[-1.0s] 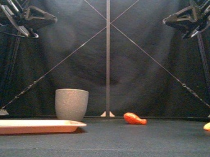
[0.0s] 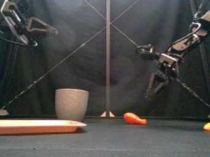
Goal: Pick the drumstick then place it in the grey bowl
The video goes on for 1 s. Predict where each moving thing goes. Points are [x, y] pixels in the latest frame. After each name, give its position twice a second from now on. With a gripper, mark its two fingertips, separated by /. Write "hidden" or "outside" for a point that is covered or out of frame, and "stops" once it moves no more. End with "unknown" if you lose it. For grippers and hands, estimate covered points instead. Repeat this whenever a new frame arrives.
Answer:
right gripper: [146, 98]/[150, 100] [136, 111]/[142, 113] [137, 119]/[145, 122]

